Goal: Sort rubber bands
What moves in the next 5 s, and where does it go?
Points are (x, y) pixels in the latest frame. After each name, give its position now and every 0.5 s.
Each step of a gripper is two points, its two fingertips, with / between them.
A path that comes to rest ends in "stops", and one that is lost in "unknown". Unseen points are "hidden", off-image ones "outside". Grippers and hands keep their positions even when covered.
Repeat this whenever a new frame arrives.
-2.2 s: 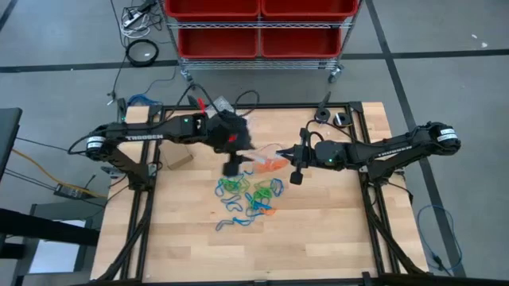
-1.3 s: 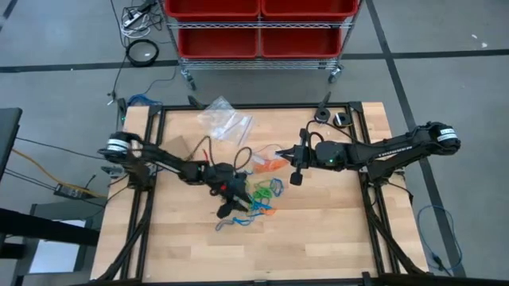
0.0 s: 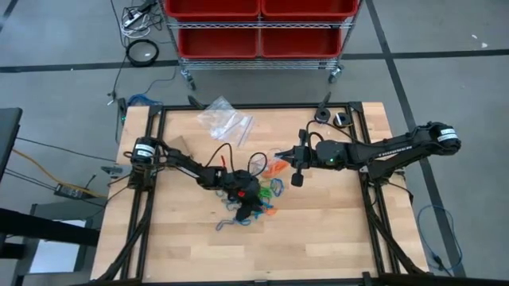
orange rubber band: (268, 211) (272, 214) (274, 222) (272, 223) (270, 224) (269, 224) (270, 224) (265, 225) (264, 173) (262, 160) (262, 168)
clear zip bag with orange bands: (270, 163) (270, 164) (270, 164) (269, 163) (269, 163) (269, 164) (270, 167) (270, 168) (269, 171) (267, 175) (267, 175)
robot's left gripper: (262, 205)/(262, 211) (266, 212)/(266, 214) (268, 215)/(268, 216) (257, 210)/(255, 214) (262, 216)/(258, 223) (267, 217)/(264, 224) (266, 219)/(264, 224) (261, 219)/(261, 219) (265, 179)/(265, 179) (261, 154)/(261, 154) (261, 168)/(261, 168)
robot's right gripper: (275, 156)/(275, 156) (275, 156)/(275, 156) (276, 156)/(276, 156) (275, 157)/(275, 157) (275, 157)/(275, 157) (275, 160)/(275, 160) (275, 161)/(275, 161) (275, 161)/(275, 161) (274, 164)/(274, 164) (272, 168)/(272, 168) (272, 168)/(272, 168)

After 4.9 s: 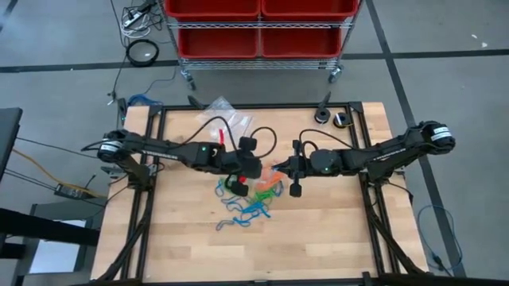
orange rubber band: (262, 168) hidden hidden (263, 180) (259, 183) (259, 189) (263, 193) (264, 182) (267, 165) (273, 140) (279, 121)
clear zip bag with orange bands: (267, 175) (266, 175) (266, 178) (266, 180) (265, 181) (264, 184) (266, 187) (267, 178) (270, 161) (276, 134) (282, 114)
robot's left gripper: (260, 166)/(260, 166) (262, 173)/(262, 173) (262, 176)/(262, 176) (262, 174)/(260, 182) (258, 169)/(255, 183) (246, 188)/(244, 202) (244, 200)/(243, 213) stops
robot's right gripper: (272, 168)/(272, 168) (272, 167)/(272, 167) (271, 170)/(271, 170) (271, 174)/(271, 174) (271, 173)/(271, 173) (270, 174)/(270, 174) (270, 169)/(270, 169) (270, 167)/(270, 167) (270, 156)/(270, 156) (273, 133)/(273, 133) (290, 102)/(290, 102)

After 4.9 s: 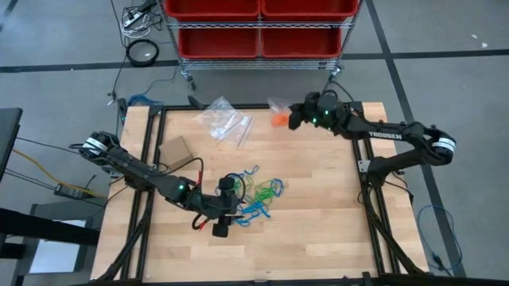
orange rubber band: (278, 120) (282, 126) (283, 130) (282, 130) (282, 130) (282, 130) (282, 130) (282, 130) (281, 130) (279, 131) (274, 137)
clear zip bag with orange bands: (281, 112) (286, 119) (290, 125) (290, 126) (290, 126) (291, 126) (291, 126) (292, 126) (291, 126) (287, 127) (282, 131)
robot's left gripper: (245, 203)/(244, 216) (246, 203)/(244, 216) (248, 203)/(246, 216) (247, 203)/(246, 217) (246, 205)/(245, 218) (237, 182)/(241, 194) stops
robot's right gripper: (288, 105)/(288, 105) (296, 109)/(296, 109) (301, 123)/(301, 123) (305, 126)/(309, 124) (310, 118)/(318, 115) (299, 132)/(304, 126) (303, 132)/(308, 129) (312, 129)/(317, 128) (313, 132)/(317, 131) (298, 127)/(301, 127) (291, 135)/(291, 135)

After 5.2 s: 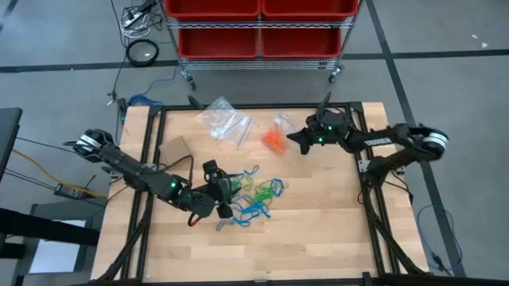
orange rubber band: (272, 140) (282, 170) (288, 178) (290, 173) (290, 173) (290, 173) (290, 173) (290, 173) (291, 171) (292, 171) (296, 181)
clear zip bag with orange bands: (279, 133) (282, 160) (285, 169) (287, 163) (287, 163) (287, 163) (287, 163) (286, 163) (288, 165) (289, 165) (293, 175)
robot's left gripper: (238, 174)/(242, 187) (245, 163)/(246, 174) (253, 163)/(252, 171) (254, 167)/(255, 172) (261, 164)/(264, 169) (263, 162)/(267, 165) (269, 162)/(273, 165) (266, 165)/(270, 167) (267, 166)/(270, 169) (269, 172)/(271, 175) (270, 174)/(272, 177)
robot's right gripper: (287, 137)/(287, 137) (290, 158)/(290, 158) (282, 164)/(282, 164) (283, 161)/(283, 160) (284, 161)/(284, 156) (284, 163)/(284, 159) (283, 166)/(282, 162) (293, 152)/(294, 149) (288, 151)/(288, 147) (281, 147)/(280, 143) (287, 161)/(286, 159)

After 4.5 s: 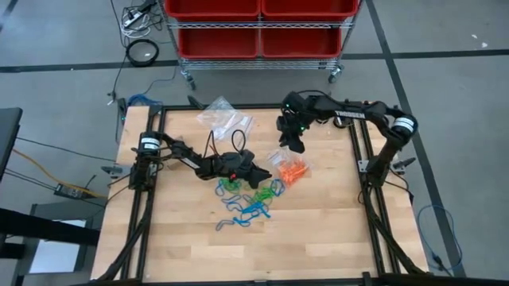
orange rubber band: (292, 171) (296, 182) (289, 172) (281, 161) (276, 165) (272, 175) (269, 177) (270, 178) (268, 177) (260, 177) (246, 181)
clear zip bag with orange bands: (289, 165) (293, 176) (288, 166) (281, 153) (277, 155) (273, 164) (271, 168) (272, 168) (270, 168) (264, 169) (253, 174)
robot's left gripper: (269, 172)/(271, 176) (270, 174)/(272, 178) (270, 174)/(272, 178) (273, 161)/(274, 166) (251, 149)/(253, 158) (250, 155)/(251, 162) (255, 158)/(256, 165) (263, 160)/(263, 166) (263, 166)/(263, 166) (252, 170)/(252, 170) (247, 175)/(247, 175)
robot's right gripper: (280, 146)/(280, 143) (287, 162)/(286, 160) (289, 161)/(289, 161) (284, 149)/(284, 149) (279, 161)/(279, 161) (275, 166)/(275, 166) (273, 165)/(273, 165) (273, 165)/(273, 165) (274, 166)/(274, 166) (277, 165)/(277, 165) (275, 165)/(273, 159)

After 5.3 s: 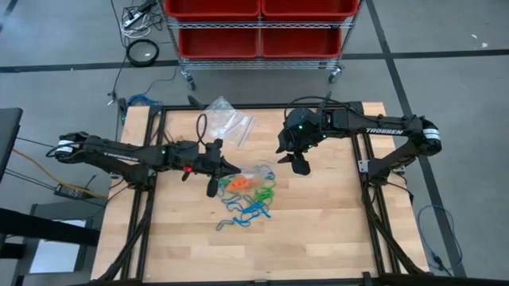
orange rubber band: (239, 184) (225, 184) (222, 184) (222, 184) (220, 184) (224, 181) (238, 184) (252, 187) (256, 190) stops
clear zip bag with orange bands: (247, 177) (235, 176) (231, 176) (231, 175) (230, 177) (233, 176) (240, 179) (247, 181) (251, 184) stops
robot's left gripper: (241, 172)/(241, 172) (226, 171)/(226, 171) (221, 172)/(221, 172) (221, 172)/(221, 172) (222, 170)/(222, 170) (220, 172)/(220, 172) (219, 175)/(219, 178) (222, 174)/(222, 181) (227, 166)/(227, 172) (224, 167)/(223, 174) (232, 170)/(231, 177)
robot's right gripper: (278, 163)/(276, 155) (266, 161)/(265, 154) (259, 162)/(257, 155) (251, 166)/(249, 160) (251, 169)/(251, 169) (254, 173)/(254, 173) (255, 176)/(255, 176) (256, 177)/(256, 177) (265, 181)/(265, 181) stops

